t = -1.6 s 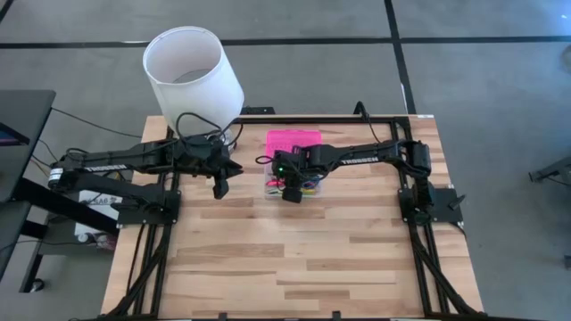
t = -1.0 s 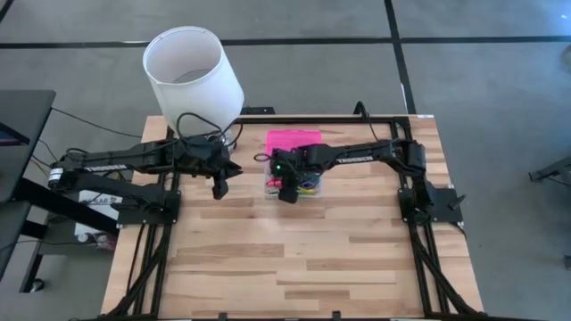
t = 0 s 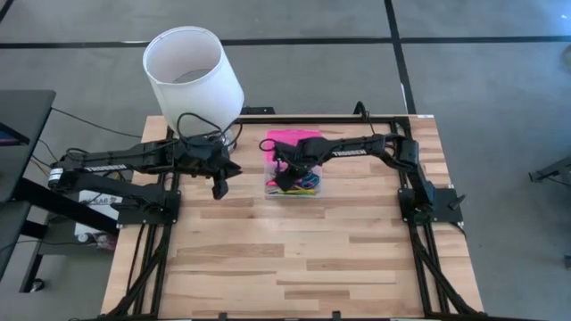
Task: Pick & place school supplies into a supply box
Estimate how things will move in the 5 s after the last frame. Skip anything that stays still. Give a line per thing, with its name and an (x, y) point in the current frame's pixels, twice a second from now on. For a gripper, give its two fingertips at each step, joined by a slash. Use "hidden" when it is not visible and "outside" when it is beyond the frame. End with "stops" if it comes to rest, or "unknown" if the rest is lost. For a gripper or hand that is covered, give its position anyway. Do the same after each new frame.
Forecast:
supply box with pink lid: (294, 164) (293, 165) (293, 172) (293, 191) (294, 210) (295, 223) stops
robot's left gripper: (241, 168)/(242, 171) (241, 167)/(242, 170) (241, 167)/(242, 170) (241, 167)/(242, 170) (245, 166)/(245, 169) (256, 178)/(256, 182) (261, 192)/(261, 196) (264, 186)/(263, 190) (267, 183)/(266, 186) (270, 184)/(268, 187) (264, 192)/(263, 195)
robot's right gripper: (291, 177)/(294, 174) (290, 185)/(293, 182) (292, 199)/(295, 196) (293, 216)/(296, 213) (298, 243)/(301, 240) (294, 253)/(298, 250) (296, 263)/(300, 260) (298, 283)/(302, 280) (301, 276)/(305, 273) (304, 278)/(308, 276) (313, 268)/(317, 266)

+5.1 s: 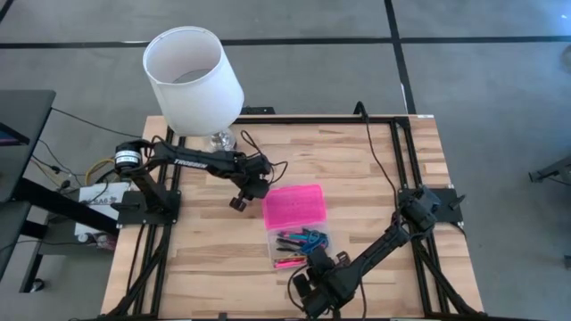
robot's left gripper: (261, 194)/(259, 197) (254, 200)/(253, 203) (261, 183)/(260, 186) (267, 188)/(265, 191) (266, 190)/(264, 192) (265, 196)/(264, 198) (263, 202)/(262, 205) (265, 199)/(263, 201) (267, 200)/(265, 202) (270, 210)/(268, 212) (270, 219)/(267, 222)
robot's right gripper: (313, 267)/(317, 265) (315, 259)/(319, 257) (317, 272)/(322, 270) (314, 271)/(318, 270) (312, 269)/(316, 267) (311, 262)/(315, 259) (311, 260)/(314, 257) (310, 260)/(314, 257) (309, 258)/(313, 255) (307, 254)/(311, 251) (303, 248)/(307, 245)

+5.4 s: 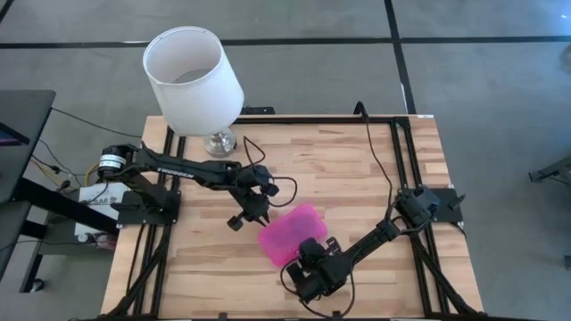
supply box with pink lid: (293, 235) (293, 235) (290, 229) (284, 228) (278, 224) (275, 223) (278, 225) (283, 226) (285, 228) stops
robot's left gripper: (269, 224)/(266, 226) (270, 214)/(268, 217) (262, 224)/(260, 227) (257, 232)/(255, 234) (253, 234)/(251, 236) (251, 233)/(249, 236) (256, 233)/(254, 236) (259, 232)/(258, 235) (261, 233)/(260, 236) (263, 230)/(262, 233) (266, 229)/(265, 233)
robot's right gripper: (303, 252)/(307, 249) (309, 250)/(313, 248) (306, 242)/(310, 239) (301, 238)/(304, 234) (295, 233)/(298, 230) (290, 231)/(293, 227) (295, 241)/(298, 238) (300, 251)/(303, 248) (296, 253)/(300, 251) (296, 262)/(300, 260) (286, 245)/(291, 243)

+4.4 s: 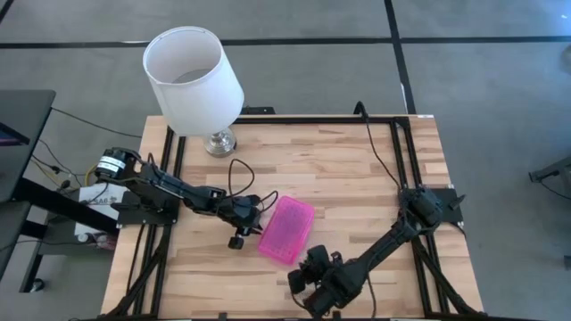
supply box with pink lid: (286, 230) (288, 228) (290, 226) (289, 222) stops
robot's right gripper: (300, 263)/(304, 261) (287, 248)/(291, 246) (293, 239)/(297, 237) (291, 231)/(295, 228) (300, 222)/(305, 220) (300, 213)/(304, 211) (295, 210)/(300, 208) (295, 212)/(299, 210) (296, 211)/(299, 210) (308, 203)/(311, 201) (332, 198)/(335, 196)

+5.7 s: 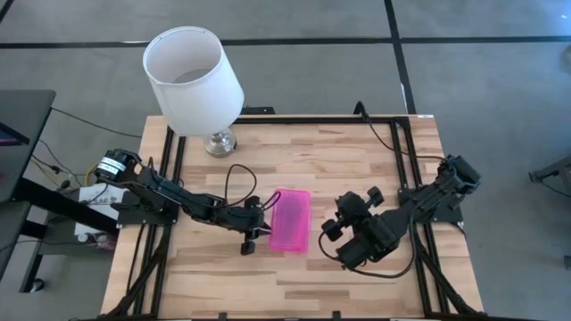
supply box with pink lid: (290, 220) (290, 220) (290, 220) (291, 220) (292, 219) (292, 219) (292, 219) (289, 216) (286, 212) (295, 209) (292, 207)
robot's left gripper: (272, 230)/(272, 233) (273, 228)/(273, 232) (274, 224)/(273, 227) (266, 228)/(266, 228) (272, 234)/(271, 235) (272, 233)/(272, 234) (269, 236)/(268, 236) (271, 233)/(271, 234) (271, 231)/(271, 232) (272, 219)/(272, 221) (273, 222)/(272, 224)
robot's right gripper: (337, 200)/(340, 197) (329, 206)/(332, 204) (322, 221)/(324, 217) (319, 218)/(322, 215) (319, 215)/(321, 212) (319, 216)/(322, 213) (306, 235)/(308, 232) (306, 239)/(308, 237) (305, 229)/(307, 227) (305, 233)/(307, 230) (307, 223)/(309, 221)

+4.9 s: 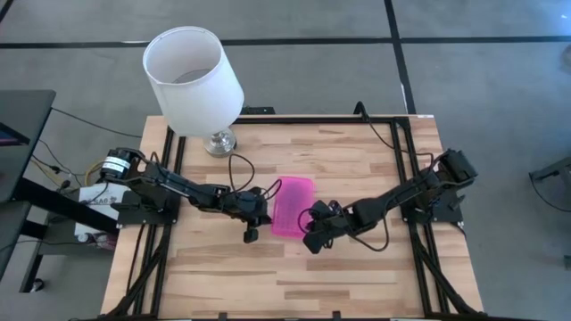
robot's right gripper: (306, 224)/(308, 222) (308, 221)/(310, 218) (307, 221)/(309, 219) (306, 222)/(308, 219) (306, 222)/(308, 220) (306, 223)/(308, 220) (307, 221)/(309, 219) (307, 221)/(309, 219) (308, 221)/(310, 219) (308, 221)/(310, 219) (312, 213)/(314, 210)

